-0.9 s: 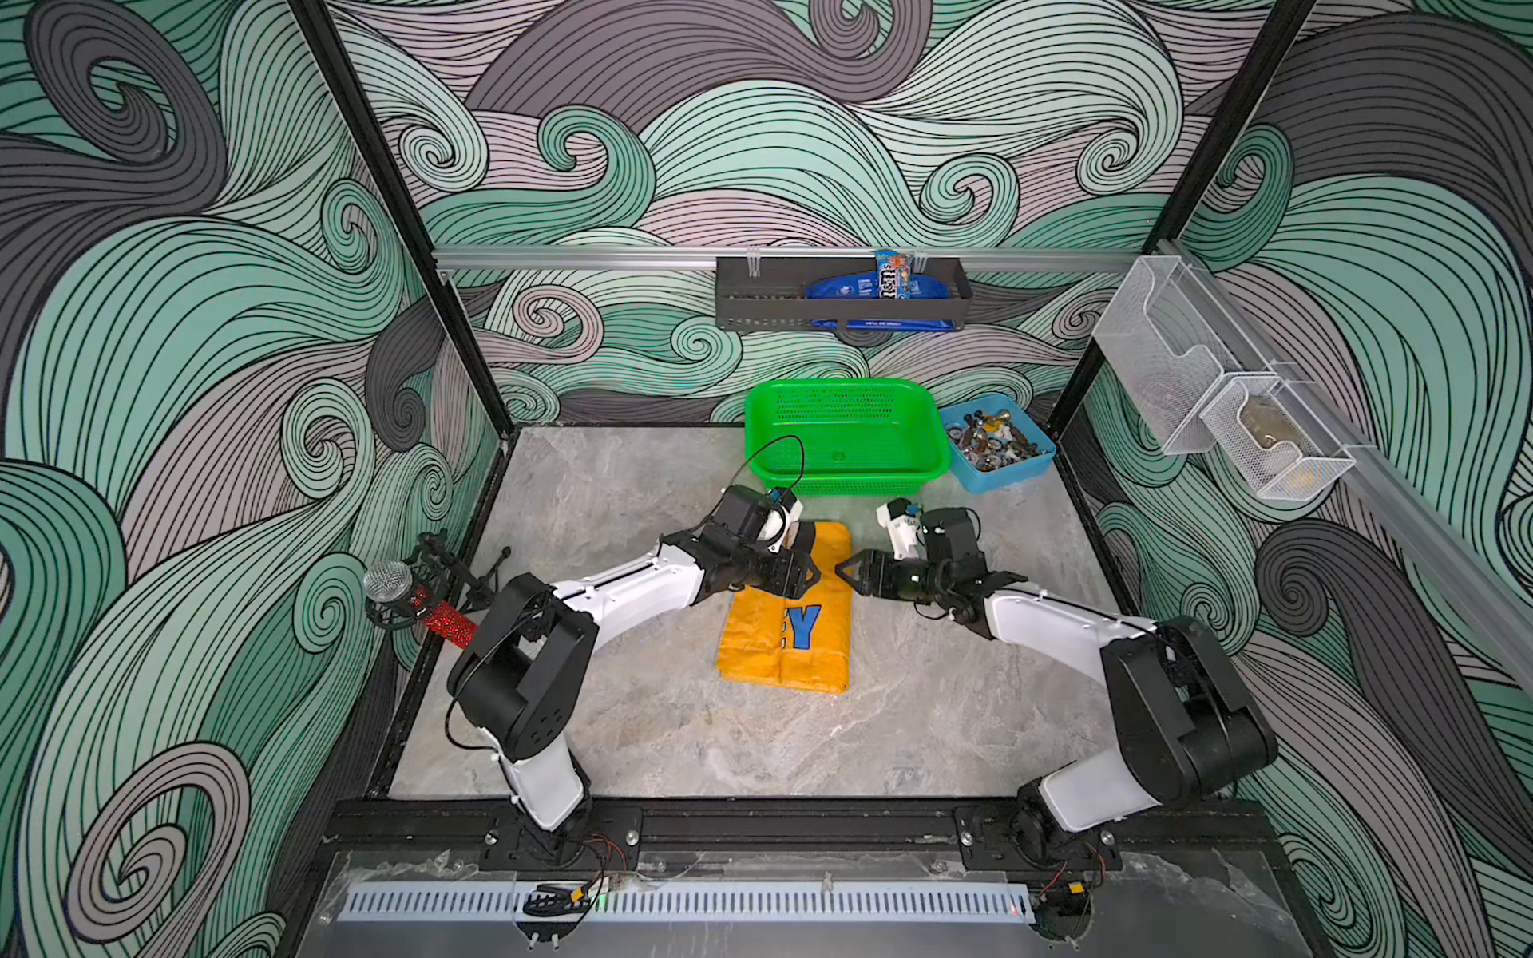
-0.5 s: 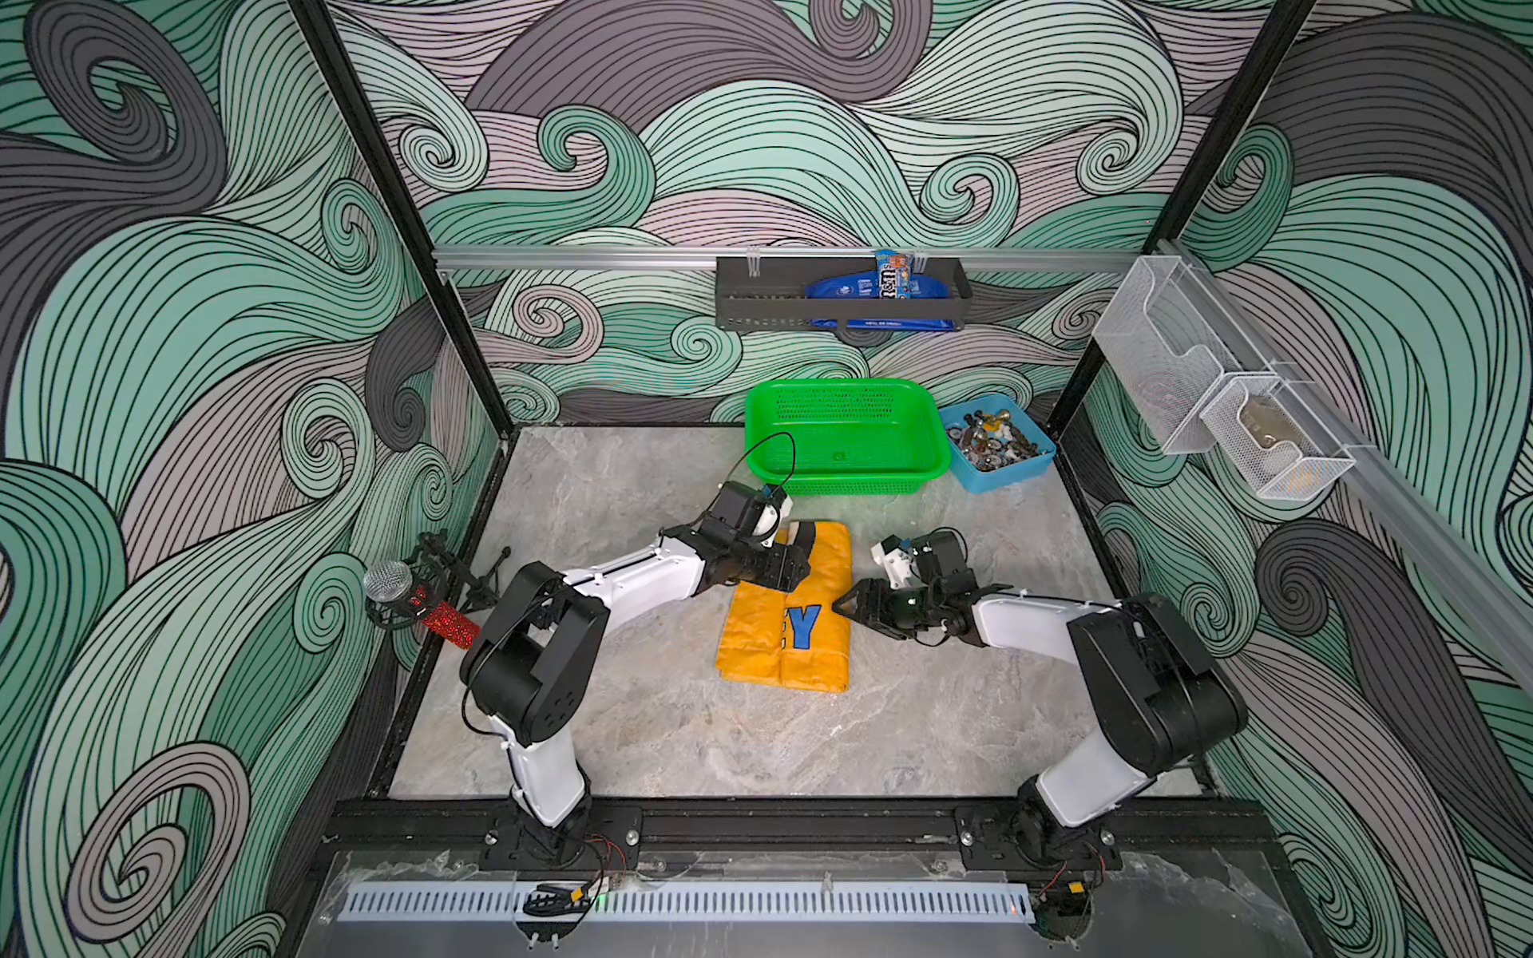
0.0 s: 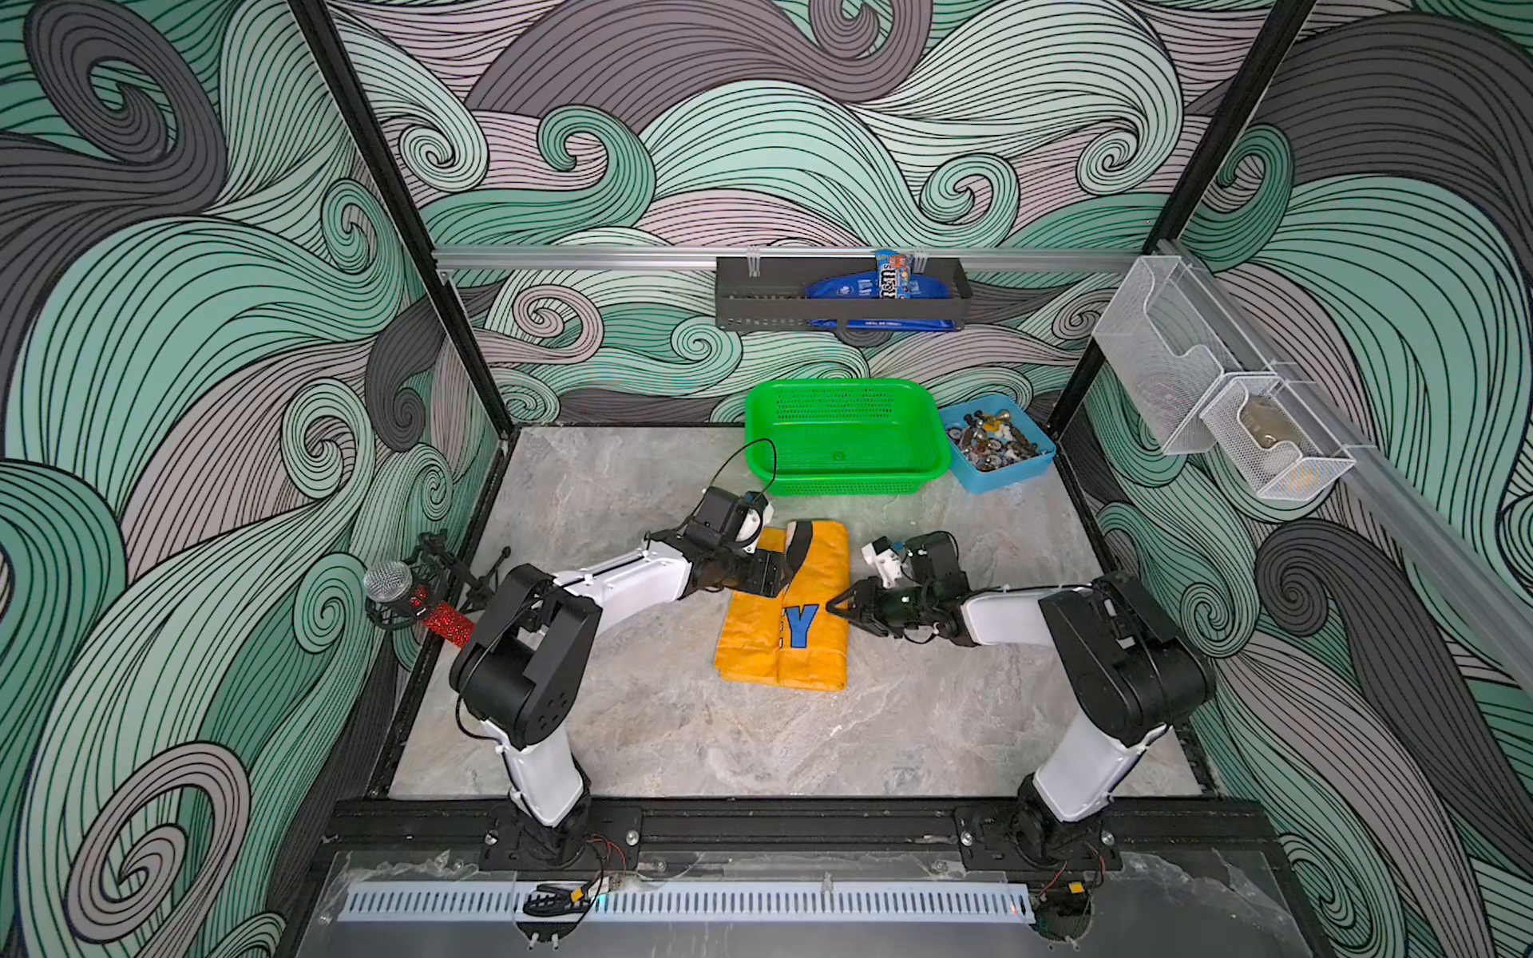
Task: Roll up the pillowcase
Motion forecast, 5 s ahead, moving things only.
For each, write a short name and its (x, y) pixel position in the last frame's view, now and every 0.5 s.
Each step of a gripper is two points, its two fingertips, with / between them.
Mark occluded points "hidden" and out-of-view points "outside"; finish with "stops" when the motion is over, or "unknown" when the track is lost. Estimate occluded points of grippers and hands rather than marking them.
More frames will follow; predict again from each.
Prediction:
robot's left gripper: (755, 571)/(790, 578) (746, 576)/(781, 583) (743, 584)/(778, 591) (737, 598)/(771, 604) (727, 585)/(762, 589) (746, 616)/(777, 619) (755, 638)/(785, 645) (744, 630)/(775, 638) (745, 552)/(776, 556) (749, 546)/(774, 548) (759, 552)/(779, 554)
robot's right gripper: (827, 608)/(836, 615) (839, 605)/(842, 607) (862, 608)/(873, 616) (823, 573)/(837, 582) (777, 564)/(792, 571) (770, 551)/(783, 556) (789, 561)/(801, 564) (831, 590)/(844, 594) (812, 598)/(835, 613) (784, 606)/(804, 627) (771, 593)/(780, 608)

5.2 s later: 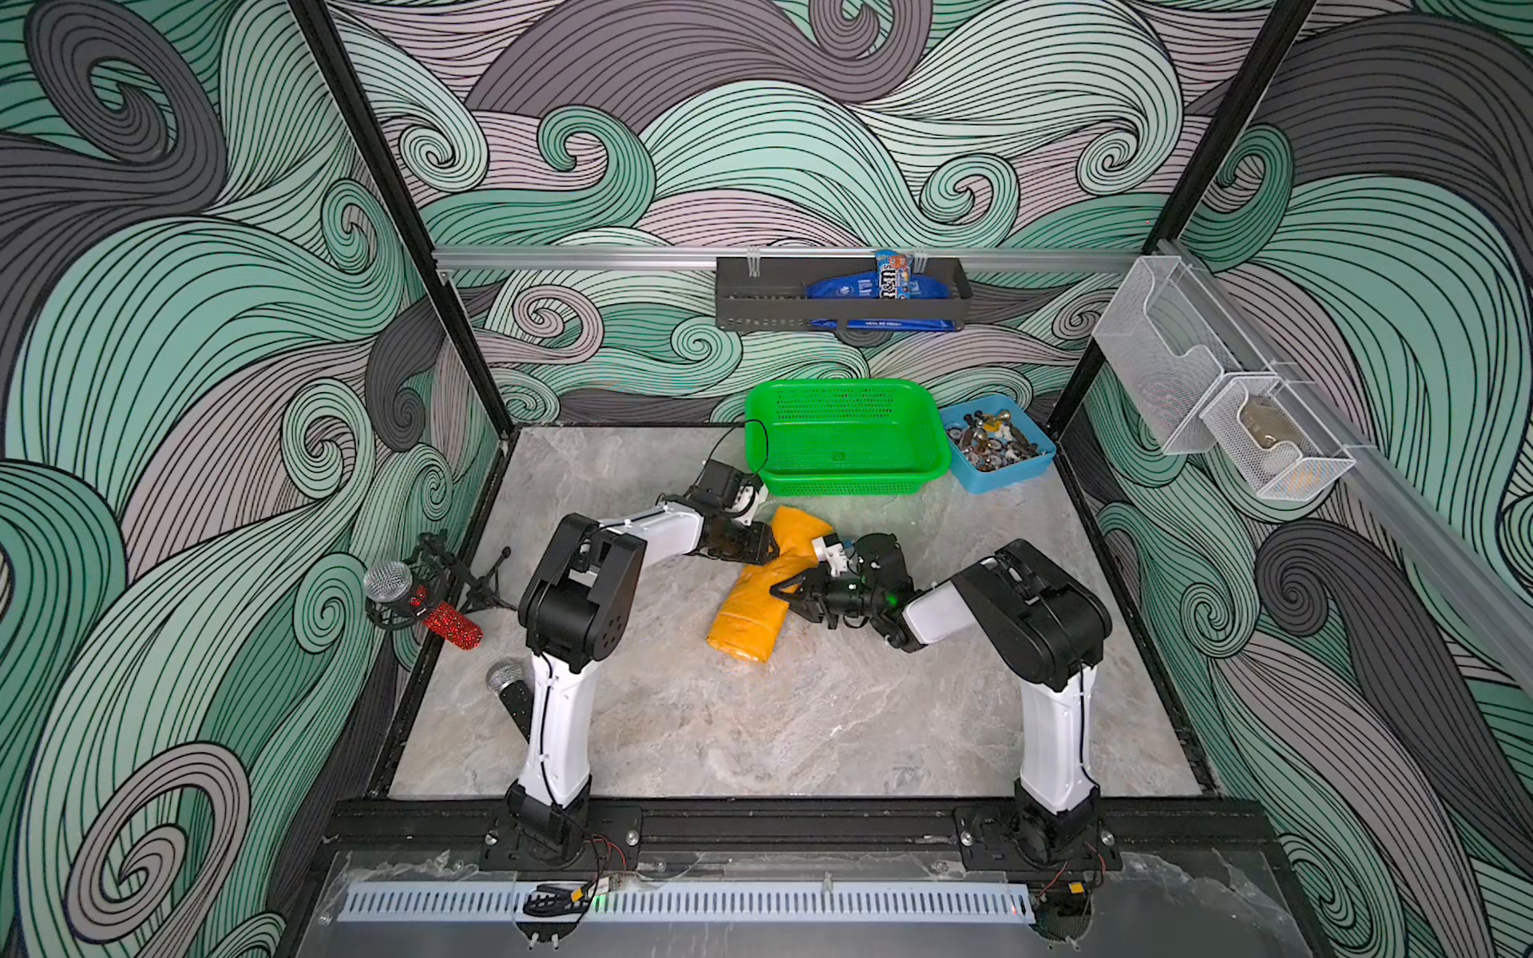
orange pillowcase: (769, 584) (797, 544) (838, 449) (848, 410) (829, 444) (831, 452) (832, 459) stops
robot's left gripper: (758, 552)/(780, 554) (755, 520)/(783, 522) (688, 473)/(727, 473) (651, 502)/(690, 498) (643, 516)/(681, 511) (647, 519)/(684, 514) (650, 525)/(687, 521) (654, 529)/(689, 524) (653, 530)/(689, 525) (653, 526)/(689, 522) (619, 530)/(668, 529)
robot's right gripper: (772, 590)/(775, 596) (800, 574)/(801, 577) (853, 410)/(854, 414) (859, 385)/(859, 389) (818, 427)/(820, 432) (815, 434)/(823, 456) (817, 428)/(830, 458) (827, 413)/(841, 440) (823, 447)/(838, 465) (819, 445)/(838, 459) (855, 403)/(890, 413)

